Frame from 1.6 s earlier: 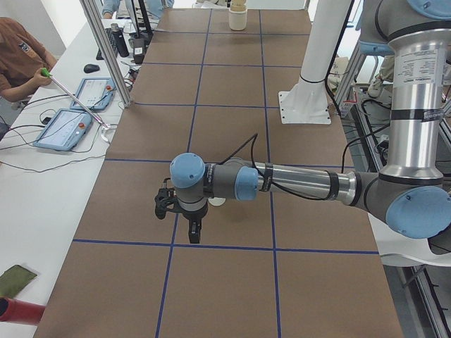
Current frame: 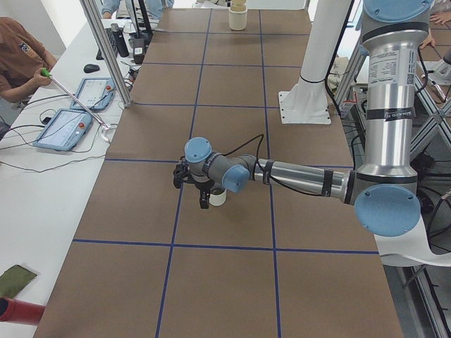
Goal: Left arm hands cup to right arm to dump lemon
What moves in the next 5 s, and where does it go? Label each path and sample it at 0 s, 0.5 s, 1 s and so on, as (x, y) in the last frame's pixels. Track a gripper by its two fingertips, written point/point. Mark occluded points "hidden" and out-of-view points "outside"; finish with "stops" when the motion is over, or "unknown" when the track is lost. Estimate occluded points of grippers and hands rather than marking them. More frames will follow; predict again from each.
white mug: (217, 196) (217, 196) (217, 196) (218, 192) (220, 184) (216, 157) (210, 124) (206, 108) (204, 90) (201, 73) (199, 69)
robot's left gripper: (206, 206)/(208, 186) (210, 205)/(213, 186) (211, 205)/(217, 189) (213, 201)/(216, 193) (218, 186)/(218, 185) (212, 160)/(212, 159) (207, 123)/(207, 123) (213, 99)/(213, 99) (210, 85)/(210, 84) (204, 73)/(204, 72) (201, 69)/(201, 68)
robot's right gripper: (229, 6)/(227, 1) (229, 6)/(227, 2) (229, 7)/(227, 3) (230, 7)/(228, 3) (230, 8)/(228, 3) (229, 8)/(227, 4) (223, 9)/(218, 6) (209, 17)/(205, 12) (204, 33)/(200, 28) (207, 50)/(202, 44) (217, 64)/(211, 56)

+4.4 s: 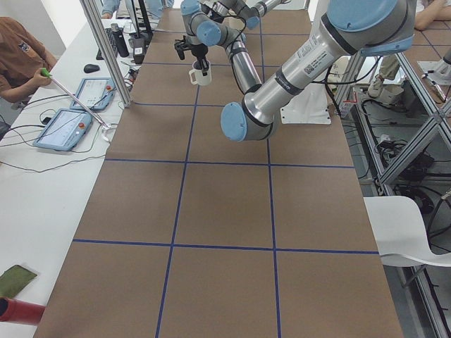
white mug: (202, 75) (199, 70) (197, 65) (201, 65) (204, 64) (207, 64) (210, 65) (213, 65) (215, 65) stops
robot's left gripper: (205, 75)/(205, 75) (202, 69)/(201, 69) (201, 66)/(201, 66) (205, 63)/(205, 63) (211, 64)/(211, 64) (213, 65)/(213, 64) (215, 63)/(215, 63) (218, 64)/(218, 64) (221, 64)/(220, 64) stops
robot's right gripper: (206, 46)/(200, 40) (214, 62)/(208, 53) (222, 68)/(216, 60) stops

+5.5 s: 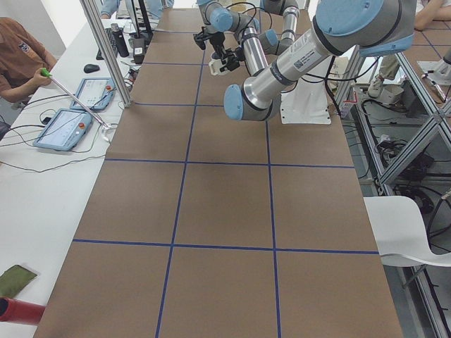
white mug: (219, 65) (219, 63) (219, 62) (218, 61) (221, 46) (223, 32) hidden hidden hidden hidden hidden
robot's left gripper: (224, 64)/(224, 64) (225, 64)/(224, 63) (225, 62)/(219, 55) (221, 56)/(213, 46) (217, 56)/(209, 45) (216, 58)/(208, 47) (217, 60)/(208, 50) (218, 64)/(210, 54) stops
robot's right gripper: (219, 69)/(215, 60) (219, 69)/(215, 61) (219, 69)/(215, 61) (218, 63)/(214, 56) (217, 54)/(214, 48) (220, 39)/(217, 34) (226, 29)/(223, 24) (226, 23)/(224, 19) (226, 17)/(224, 14) (232, 10)/(231, 9) (235, 3)/(235, 5)

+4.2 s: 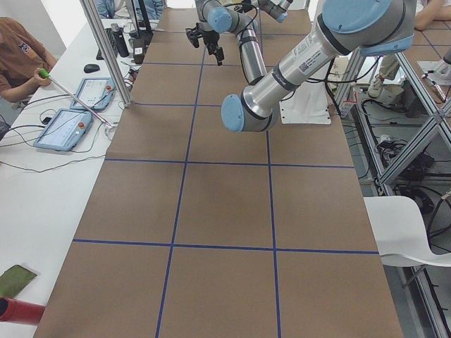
robot's right gripper: (228, 14)/(227, 13) (233, 6)/(233, 7) outside/(236, 4) outside/(238, 4) outside/(238, 5) outside/(237, 6) outside/(236, 5) outside/(237, 3) outside/(239, 2) stops

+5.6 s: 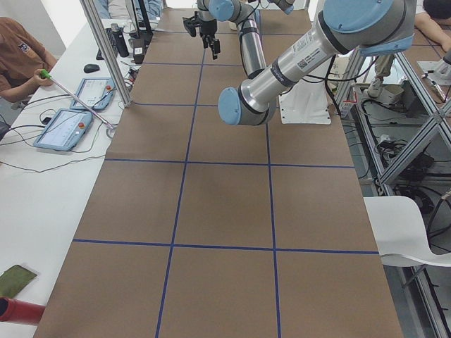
robot's left gripper: (215, 60)/(207, 49) (215, 60)/(206, 50) (215, 60)/(206, 50) (214, 60)/(206, 50) (213, 62)/(205, 52) (213, 67)/(205, 57) (213, 71)/(206, 61) (213, 73)/(206, 63) (212, 77)/(206, 67) stops
robot's right gripper: outside outside outside outside/(238, 2) outside/(237, 3) outside/(237, 3) outside/(235, 3) outside/(234, 1) (227, 2)/(226, 3) (215, 14)/(213, 13) (201, 29)/(199, 26)

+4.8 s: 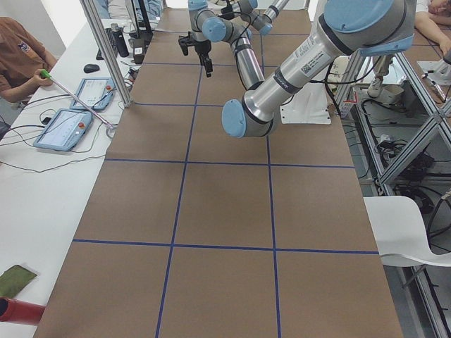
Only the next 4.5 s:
white mug: hidden hidden (200, 55) (202, 58) (205, 63) (206, 63) (208, 64) stops
robot's left gripper: (209, 77)/(204, 66) (209, 69)/(203, 58) (206, 61)/(201, 51) (206, 58)/(200, 47) (207, 57)/(202, 47) (209, 59)/(204, 50) (211, 62)/(208, 55) (214, 62)/(211, 56) stops
robot's right gripper: (206, 23)/(204, 21) (196, 39)/(195, 35) (199, 56)/(197, 49) (203, 65)/(201, 57) (204, 68)/(202, 60) (207, 71)/(205, 62) stops

